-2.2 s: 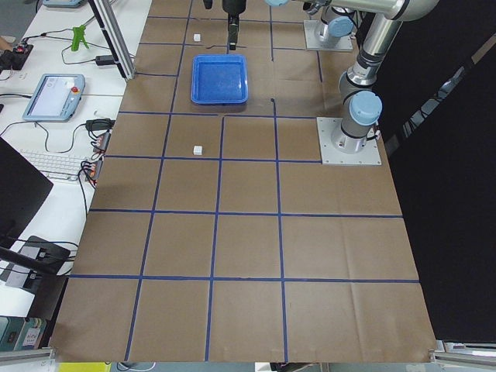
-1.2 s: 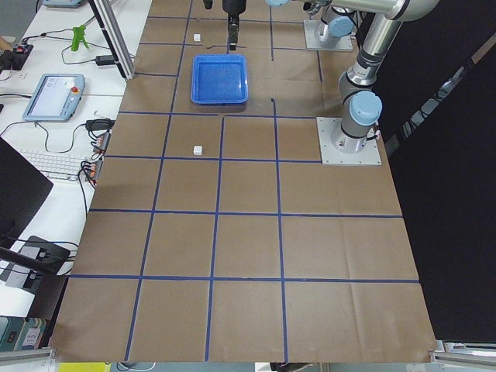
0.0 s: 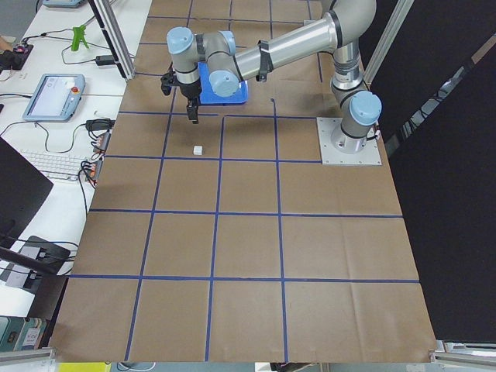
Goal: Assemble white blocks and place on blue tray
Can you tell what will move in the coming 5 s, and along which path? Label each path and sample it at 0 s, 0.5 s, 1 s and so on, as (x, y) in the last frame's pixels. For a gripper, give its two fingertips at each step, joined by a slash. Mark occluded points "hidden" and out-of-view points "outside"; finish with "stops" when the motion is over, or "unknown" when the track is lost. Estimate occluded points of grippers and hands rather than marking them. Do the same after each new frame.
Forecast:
white block: (198, 150) (198, 150) (198, 150) (198, 150) (198, 144) (201, 117) (205, 92) (217, 76) (220, 78) (222, 79) (225, 81)
white block: hidden (197, 37) (197, 37) (197, 37) (197, 37) hidden hidden (197, 36) (195, 30) (194, 24) (193, 19)
robot's left gripper: (197, 122)/(199, 106) (195, 142)/(198, 125) (197, 154)/(201, 138) (198, 155)/(201, 143) (198, 152)/(200, 146) (194, 125)/(199, 120) (203, 93)/(209, 91) (216, 78)/(222, 77) (220, 80)/(226, 79) (221, 83)/(228, 82) (222, 85)/(229, 84)
robot's right gripper: outside outside outside (196, 8)/(179, 8) (202, 24)/(186, 24) (205, 33)/(189, 34) (205, 36)/(190, 38) (205, 37)/(192, 38) (202, 38)/(195, 39) (200, 35)/(194, 35) (197, 20)/(191, 19)

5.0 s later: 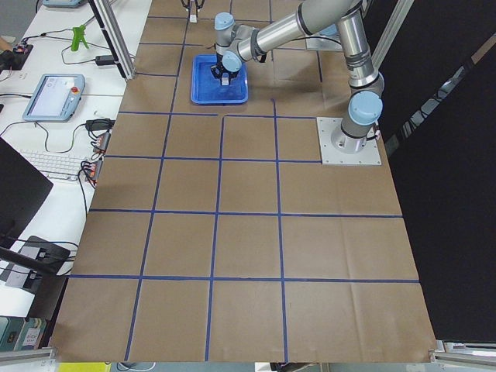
white block: (193, 19) (203, 22) (212, 26) (217, 38) (218, 53) (218, 64) (220, 71) (222, 74) stops
robot's left gripper: (222, 85)/(229, 84) (216, 77)/(234, 76) (222, 62)/(241, 59) (232, 59)/(252, 53) (231, 61)/(245, 49) (227, 61)/(230, 46) (232, 60)/(233, 44) stops
robot's right gripper: (197, 20)/(191, 20) (206, 15)/(199, 15) (218, 24)/(212, 24) (221, 39)/(214, 39) (222, 55)/(215, 54) (222, 66)/(216, 65) (224, 73)/(217, 72) (227, 76)/(221, 75) stops

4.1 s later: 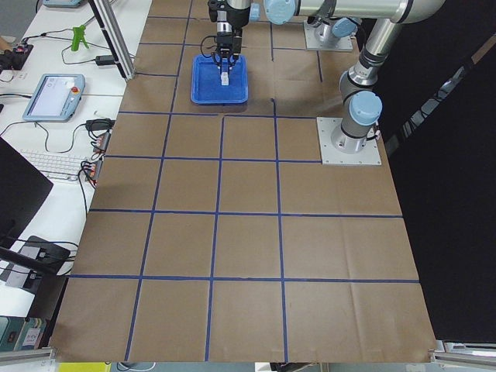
robot's right gripper: (228, 77)/(222, 77) (229, 77)/(222, 77) (229, 77)/(222, 77) (229, 77)/(222, 77) (229, 78)/(223, 78) (229, 79)/(223, 79) (231, 79)/(223, 79) (233, 76)/(216, 75) (221, 61)/(204, 58) (215, 38)/(200, 33) (219, 16)/(209, 9)

